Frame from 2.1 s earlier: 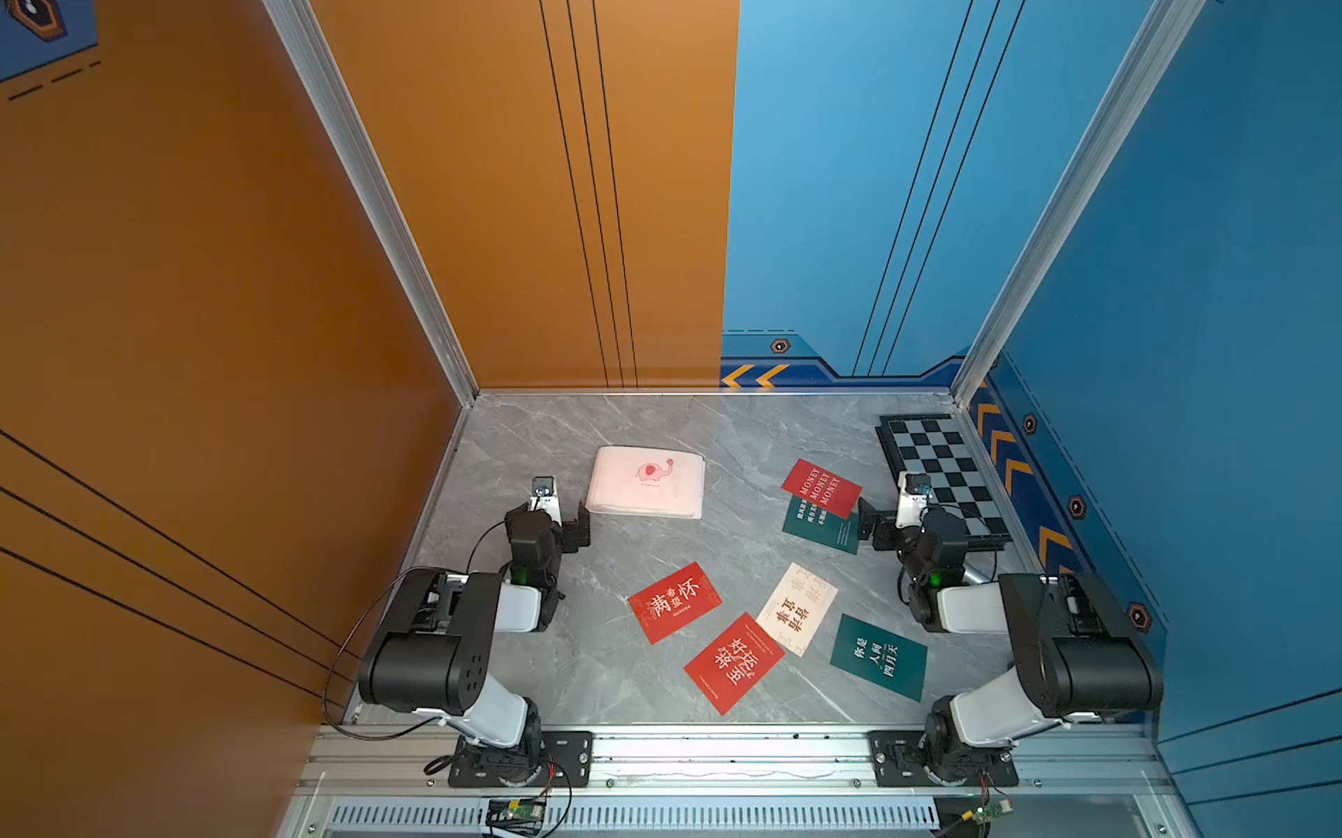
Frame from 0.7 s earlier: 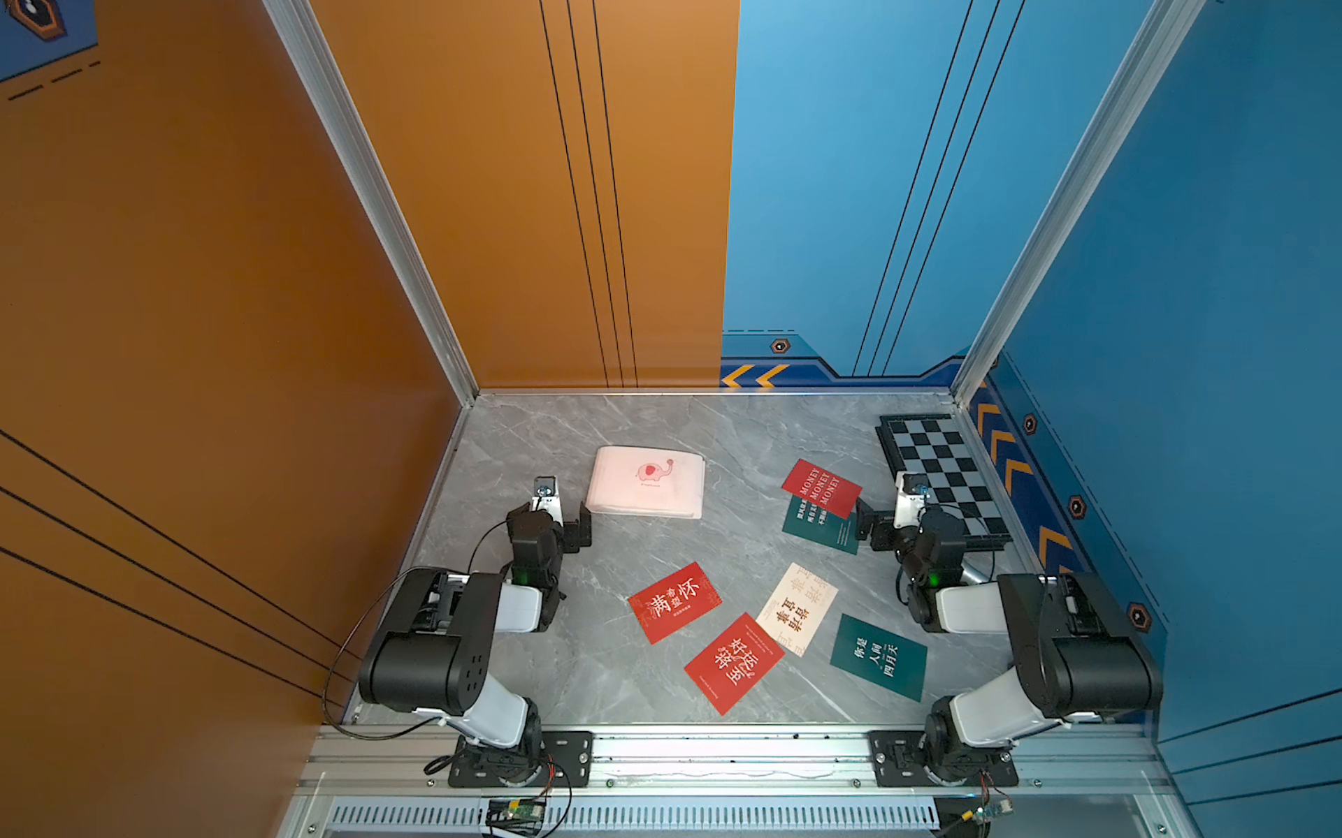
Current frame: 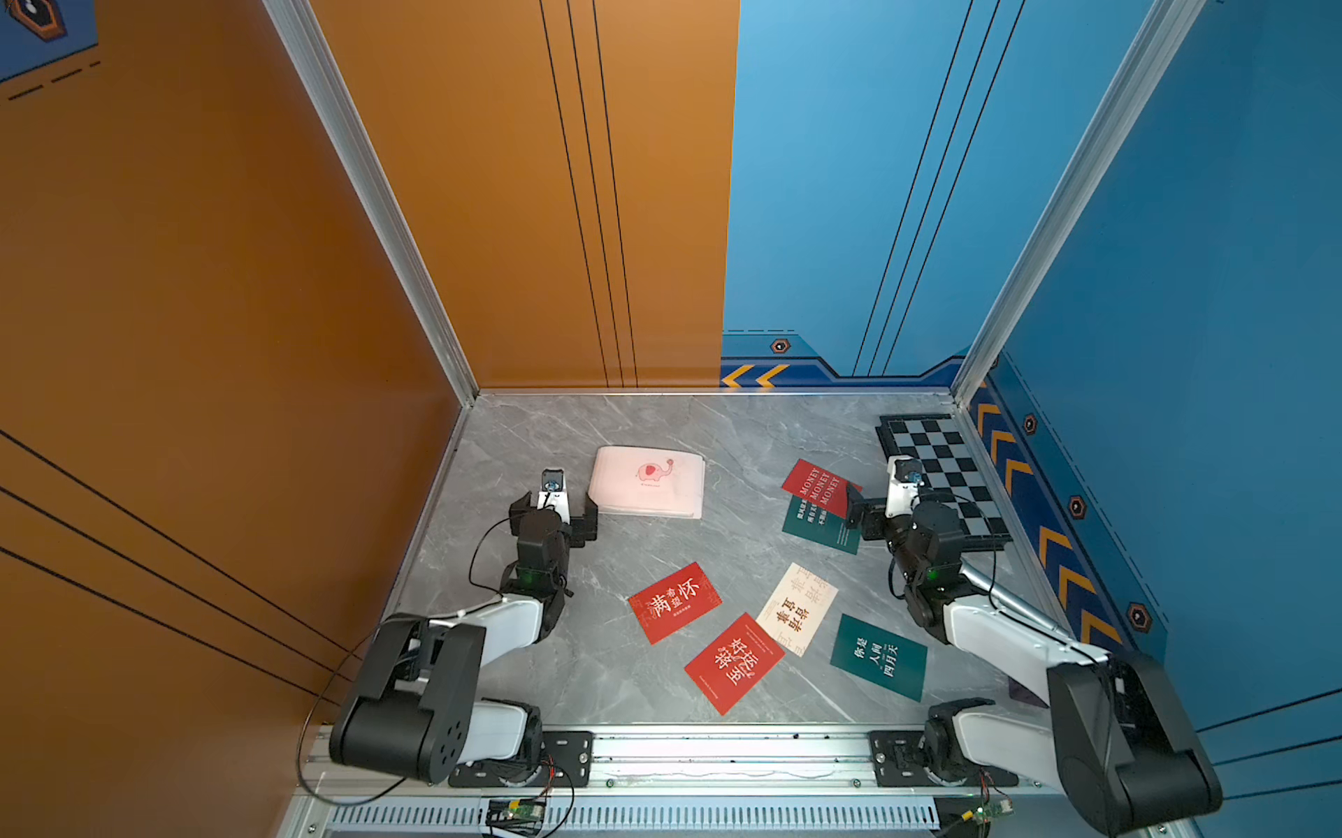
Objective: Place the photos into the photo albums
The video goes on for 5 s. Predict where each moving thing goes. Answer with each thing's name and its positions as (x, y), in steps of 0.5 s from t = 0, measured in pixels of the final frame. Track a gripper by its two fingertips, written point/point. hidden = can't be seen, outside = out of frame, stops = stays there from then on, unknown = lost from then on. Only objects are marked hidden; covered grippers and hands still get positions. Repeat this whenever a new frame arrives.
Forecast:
pink photo album: (646, 482) (646, 482) (648, 482) (663, 488) (692, 505) stops
robot's left gripper: (532, 495)/(584, 495) (566, 460)/(609, 452) (582, 489)/(620, 473) (621, 504)/(659, 494) (627, 517)/(670, 515) (597, 521)/(643, 516) (622, 532)/(663, 525) stops
robot's right gripper: (850, 486)/(903, 483) (775, 465)/(813, 471) (688, 493)/(712, 503) (696, 487)/(720, 499) (723, 506)/(750, 517) (741, 499)/(769, 512) (721, 503)/(748, 514) (715, 500)/(741, 513) (725, 505)/(752, 518) (717, 502)/(743, 517) (692, 461)/(713, 475)

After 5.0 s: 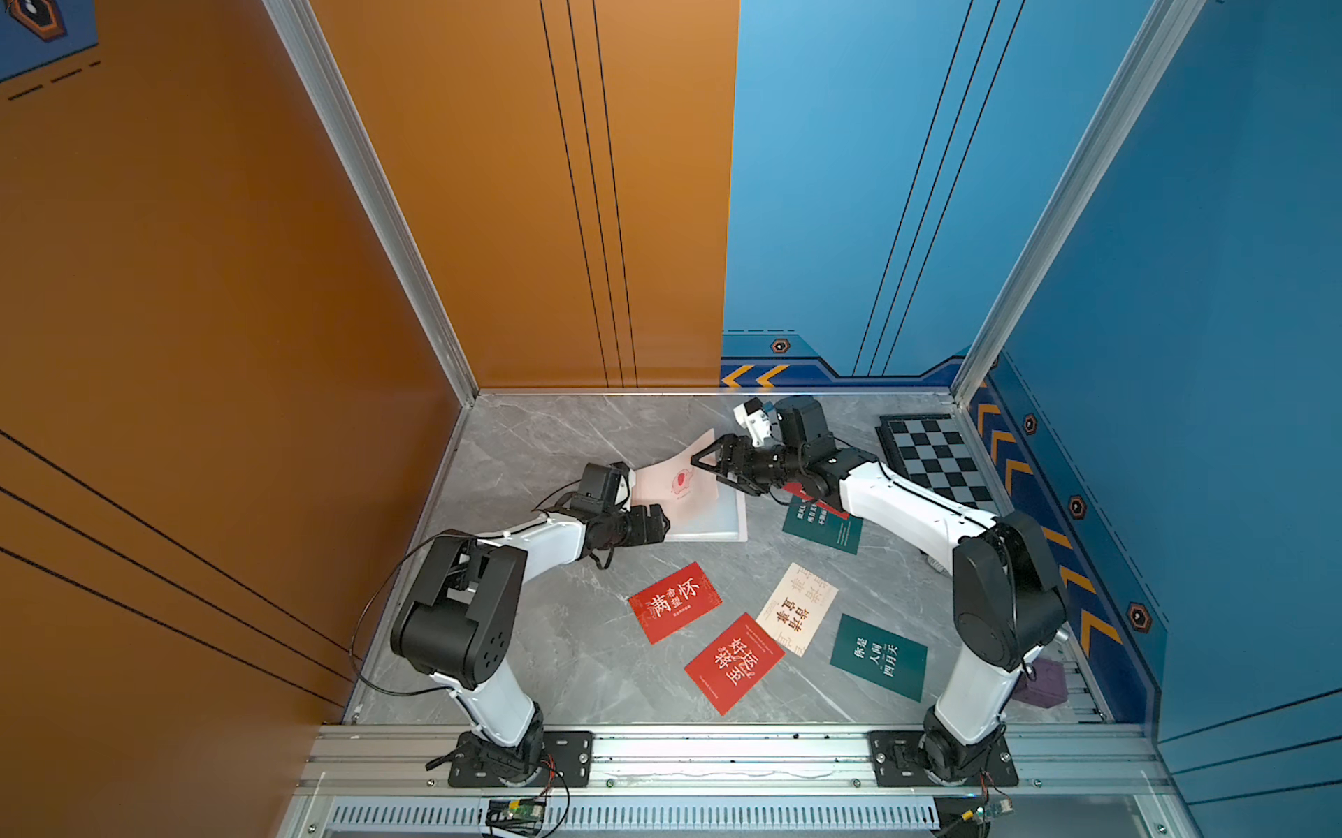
pink photo album: (690, 497) (688, 495) (669, 494) (657, 493) (652, 492) (647, 494) (634, 504) stops
robot's left gripper: (631, 531)/(669, 526) (620, 502)/(657, 497) (533, 487)/(570, 465) (559, 502)/(593, 478) (565, 516)/(598, 494) (541, 487)/(566, 469) (570, 485)/(594, 470) (568, 521)/(587, 509) (581, 531)/(596, 523) (590, 528)/(604, 521) (596, 526)/(609, 518)
robot's right gripper: (692, 461)/(713, 475) (645, 434)/(663, 447) (585, 441)/(603, 458) (592, 476)/(613, 494) (603, 483)/(627, 498) (605, 496)/(631, 501) (605, 512)/(633, 510) (658, 494)/(685, 497) (680, 471)/(705, 479) (691, 479)/(716, 487) (677, 483)/(703, 490)

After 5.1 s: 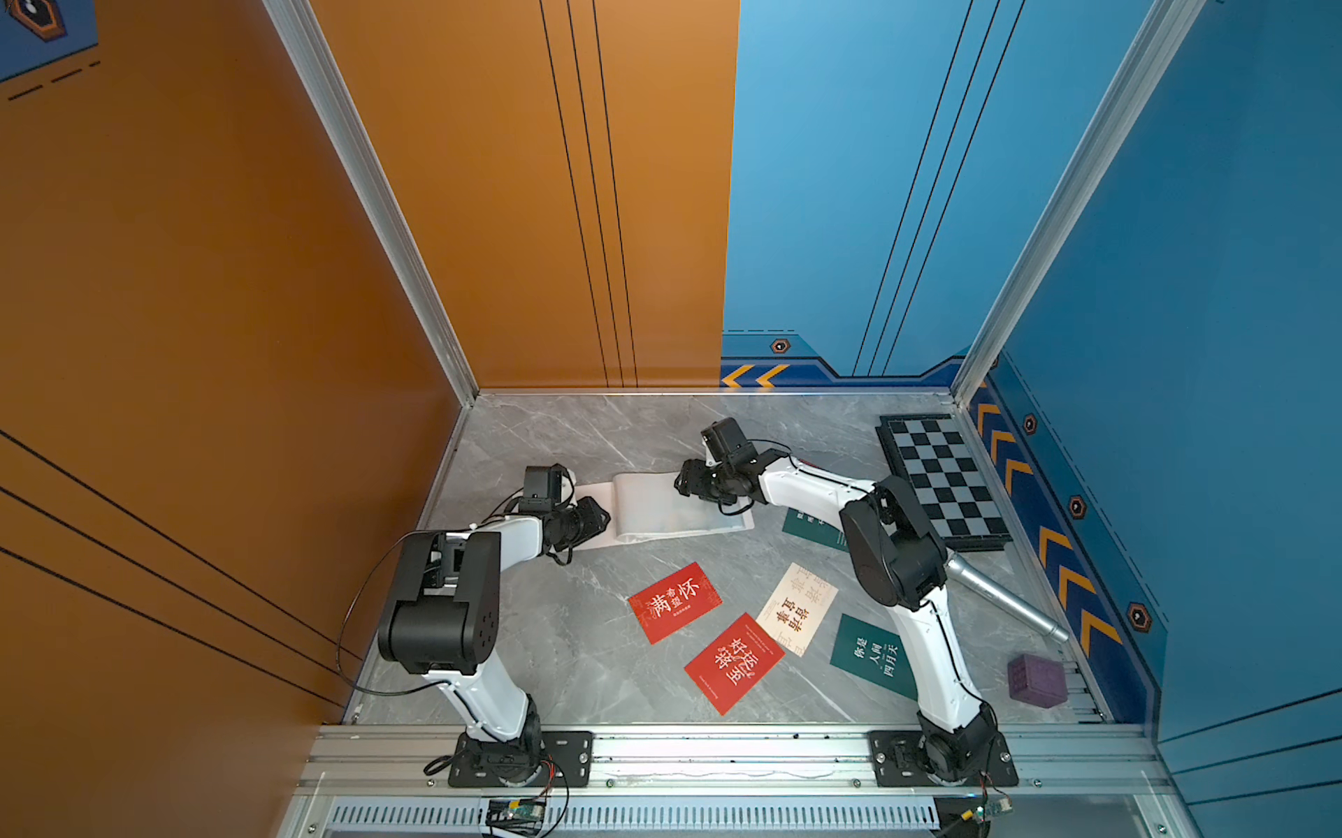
robot's left gripper: (597, 526)/(610, 518) (599, 526)/(611, 519) (602, 527)/(612, 521) (608, 527)/(619, 522) (614, 526)/(624, 521) (615, 525)/(625, 520) (570, 524)/(579, 516) (536, 487)/(544, 479) (554, 496)/(561, 488) (572, 523)/(578, 517) (548, 526)/(553, 521)
robot's right gripper: (676, 484)/(702, 490) (669, 478)/(696, 484) (673, 479)/(701, 485) (679, 482)/(708, 489) (671, 478)/(699, 485) (625, 481)/(648, 492) (582, 488)/(602, 502) (554, 502)/(576, 514) (567, 496)/(585, 510) (572, 483)/(585, 496) (603, 468)/(621, 478)

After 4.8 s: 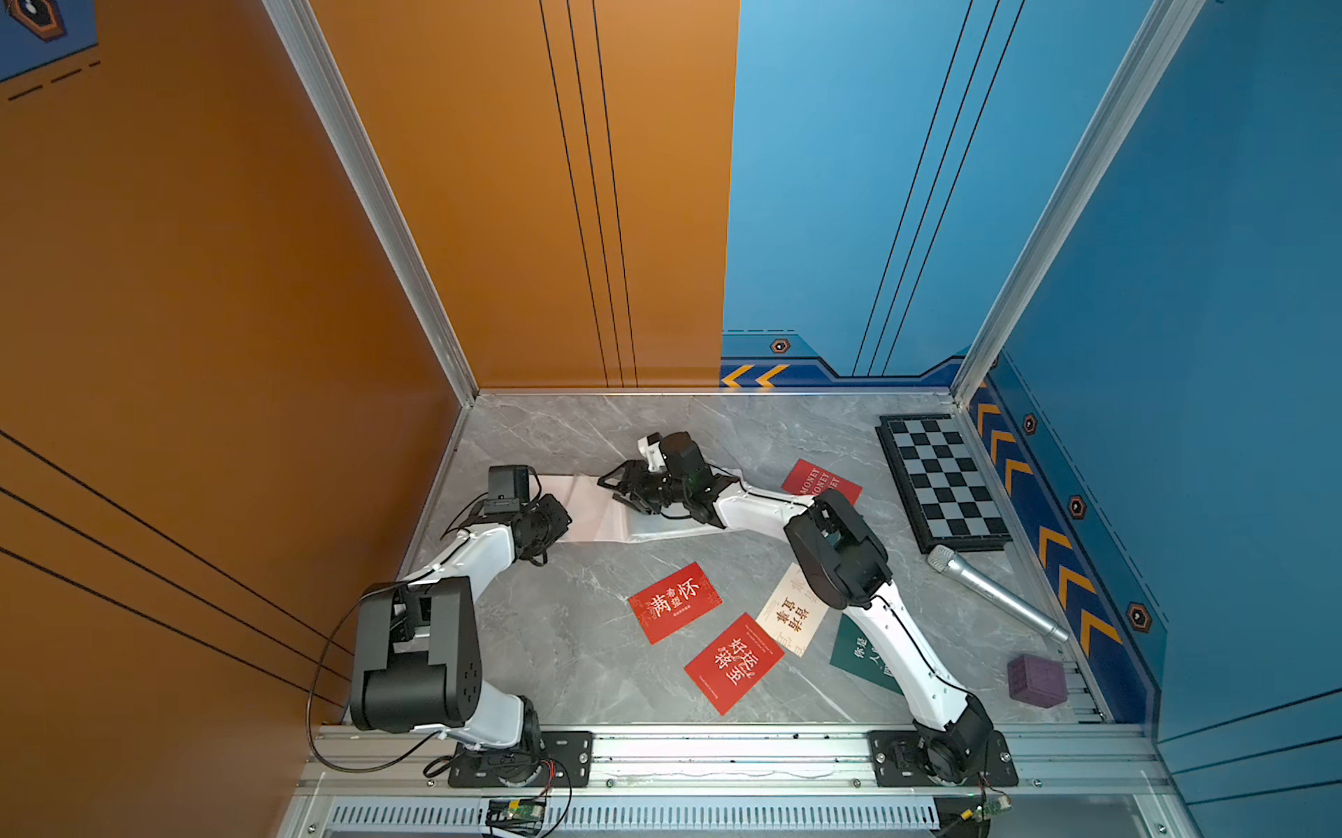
robot's left gripper: (560, 525)/(564, 521) (538, 527)/(543, 522) (513, 498)/(518, 493) (566, 509)/(572, 505) (582, 512)/(587, 508) (606, 520)/(612, 516) (616, 580)/(624, 576) (624, 638)/(634, 633) (629, 644)/(640, 639) (646, 623)/(655, 618) (647, 620)/(657, 615)
robot's right gripper: (599, 482)/(613, 495) (589, 480)/(606, 488) (574, 499)/(591, 506) (582, 476)/(600, 483) (590, 474)/(608, 481) (611, 475)/(629, 483) (647, 451)/(666, 460) (694, 525)/(716, 531) (691, 570)/(714, 574) stops

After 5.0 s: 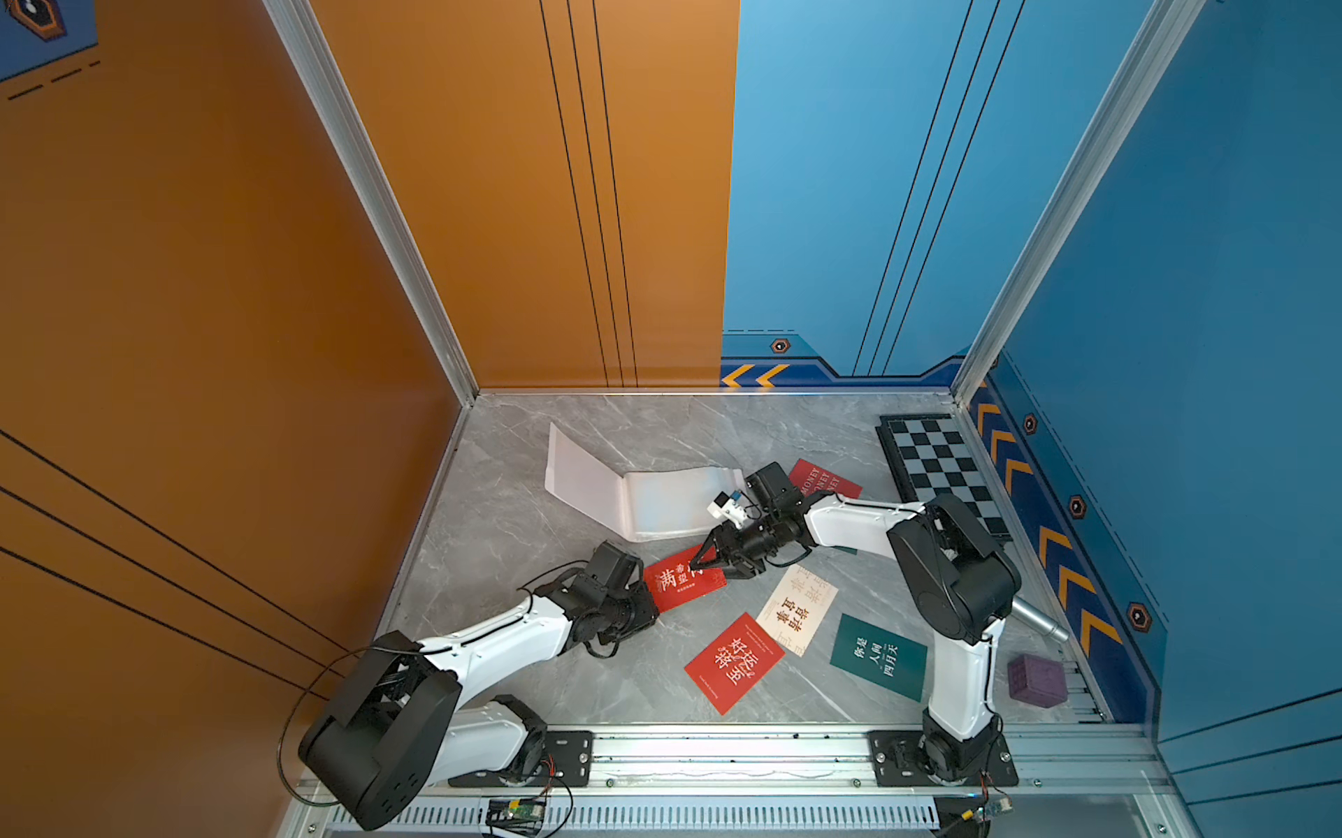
red card with large gold characters: (681, 576) (679, 572) (687, 570) (692, 568) (700, 543) (687, 503) (673, 495) (661, 490) (651, 488) (641, 487) (640, 490)
robot's left gripper: (647, 620)/(657, 615) (648, 618)/(657, 613) (646, 562)/(656, 558) (588, 497)/(599, 492) (559, 502)/(570, 497) (543, 545)/(553, 540) (537, 547)/(546, 542) (546, 545)/(553, 539) stops
robot's right gripper: (691, 568)/(705, 576) (699, 568)/(702, 570) (713, 566)/(713, 566) (717, 569)/(717, 569) (722, 537)/(722, 537) (710, 496)/(711, 496) (696, 462)/(697, 462) (675, 480)/(675, 480) (668, 488)/(668, 488) (662, 484)/(662, 484) (656, 490)/(656, 490)

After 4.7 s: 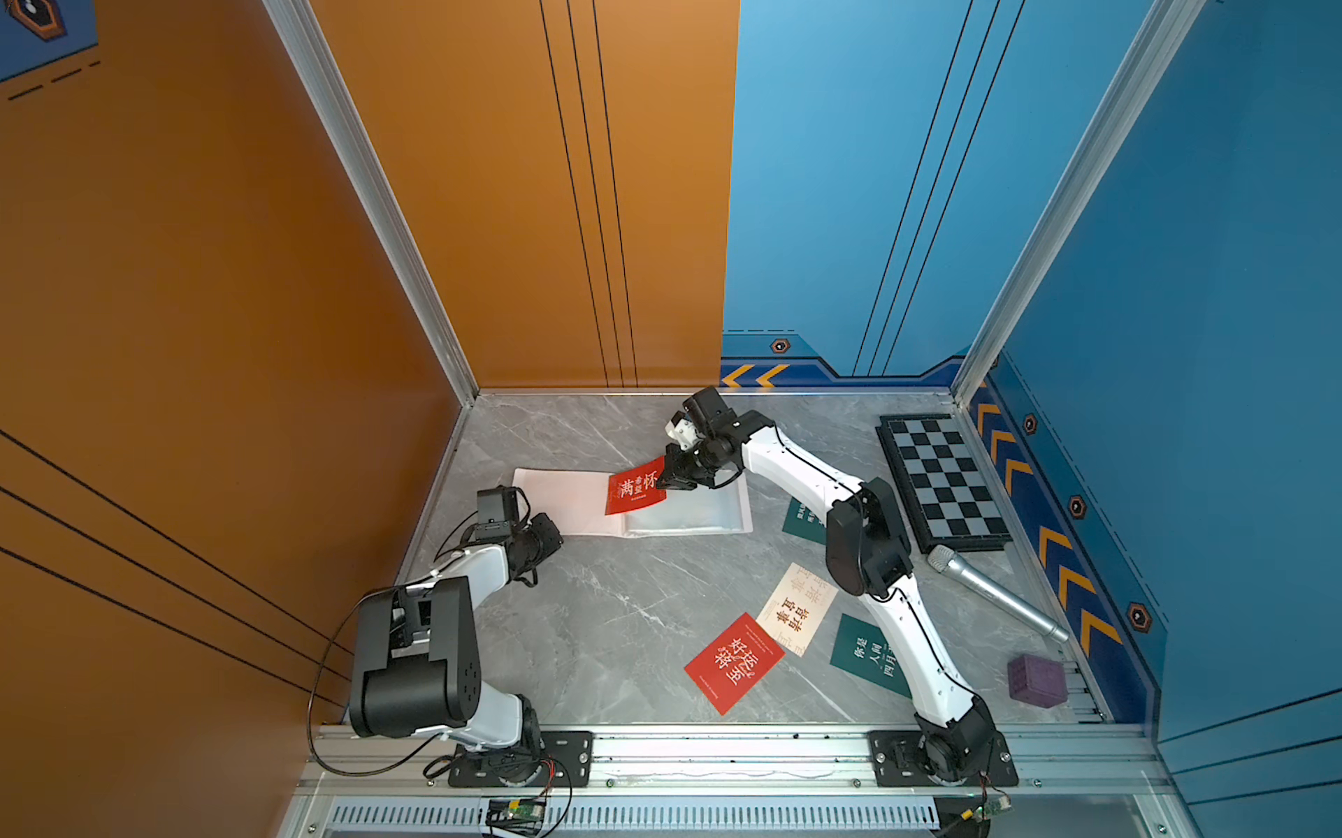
pink photo album: (631, 503) (631, 502) (631, 501) (630, 501) (627, 497) (624, 498) (624, 503) (623, 509) (618, 530) (613, 545) (612, 545)
red card with large gold characters: (637, 486) (641, 493) (644, 500) (643, 505) (636, 497) (627, 498) (616, 508) (606, 518) (597, 540) (587, 554) (576, 554)
robot's right gripper: (657, 485)/(658, 486) (656, 495)/(657, 495) (663, 507)/(663, 507) (664, 504)/(665, 504) (655, 498)/(655, 499) (657, 488)/(658, 488) (637, 502)/(637, 502) (630, 509)/(630, 509) (621, 553)/(622, 553) (613, 539)/(613, 539) (599, 552)/(605, 553)

